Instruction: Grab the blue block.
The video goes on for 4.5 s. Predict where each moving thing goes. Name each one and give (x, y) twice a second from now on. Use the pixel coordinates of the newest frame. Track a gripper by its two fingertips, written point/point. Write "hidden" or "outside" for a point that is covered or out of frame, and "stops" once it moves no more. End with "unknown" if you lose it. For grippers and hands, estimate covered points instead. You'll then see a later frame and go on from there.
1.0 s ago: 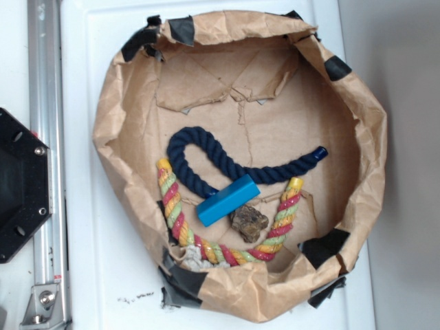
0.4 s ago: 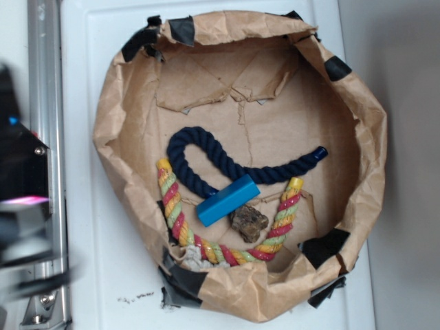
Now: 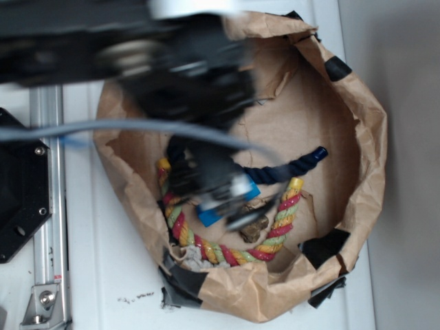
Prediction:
blue block: (228, 200) (226, 202) (217, 210) hidden (223, 188) (223, 188) (223, 188) (223, 188) (225, 183) (240, 131)
brown rock: (249, 223) (249, 223) hidden hidden (256, 214) stops
black robot gripper: (209, 184)/(194, 142) (259, 187)/(245, 144) (221, 232)/(220, 184) (221, 227)/(223, 187) (225, 198)/(233, 155) (250, 170)/(252, 127) (225, 196)/(234, 151) (224, 206)/(232, 164) (229, 195)/(232, 171) (239, 146)/(241, 118)

